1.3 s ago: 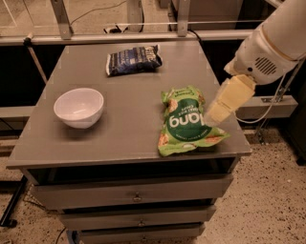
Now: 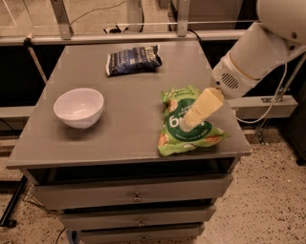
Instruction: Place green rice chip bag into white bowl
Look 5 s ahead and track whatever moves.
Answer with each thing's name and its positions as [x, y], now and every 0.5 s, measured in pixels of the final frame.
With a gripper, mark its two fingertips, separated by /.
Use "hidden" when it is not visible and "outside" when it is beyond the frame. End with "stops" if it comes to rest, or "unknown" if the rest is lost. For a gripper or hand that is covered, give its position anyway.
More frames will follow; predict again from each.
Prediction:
green rice chip bag: [187, 122] [187, 122] [187, 122] [187, 122] [187, 122] [190, 117] [198, 105] [189, 91] [180, 77] [168, 68] [152, 69]
robot gripper: [184, 128]/[214, 80] [176, 128]/[206, 85] [170, 125]/[199, 90] [171, 125]/[196, 99] [173, 125]/[192, 108] [177, 119]/[188, 110] [186, 105]/[194, 100] [178, 91]/[186, 86] [170, 77]/[178, 72] [160, 68]/[167, 63] [144, 68]/[151, 63]

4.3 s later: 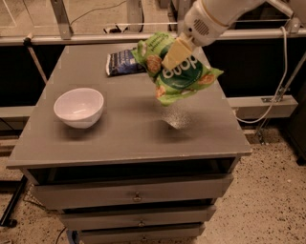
green rice chip bag: [174, 68] [157, 68] [152, 69] [133, 64] [111, 64] [91, 68] [76, 73] [69, 79] [65, 83] [63, 85] [62, 88]
robot gripper: [165, 68]/[172, 63] [149, 68]/[156, 63] [144, 68]/[151, 63] [125, 65]/[131, 60] [104, 66]/[110, 61] [85, 69]/[90, 64] [71, 75]/[76, 70] [64, 81]/[69, 75] [60, 84]/[65, 79] [59, 87]/[64, 81] [57, 90]/[62, 84]

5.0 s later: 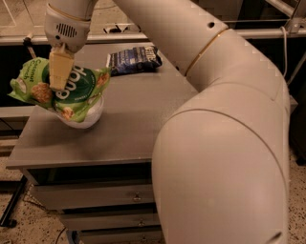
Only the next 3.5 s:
green rice chip bag: [62, 88] [68, 87] [72, 87] [74, 88] [76, 89] [77, 89] [74, 88] [76, 82]
white bowl: [79, 108] [79, 108] [79, 108] [79, 108] [79, 108] [79, 107] [77, 107] [77, 100]
robot gripper: [57, 90]/[62, 84] [63, 89]/[68, 83] [67, 89]/[72, 83] [69, 90]/[74, 84] [71, 91]/[76, 86] [71, 91]/[76, 86] [68, 89]/[74, 83] [63, 97]/[78, 73]

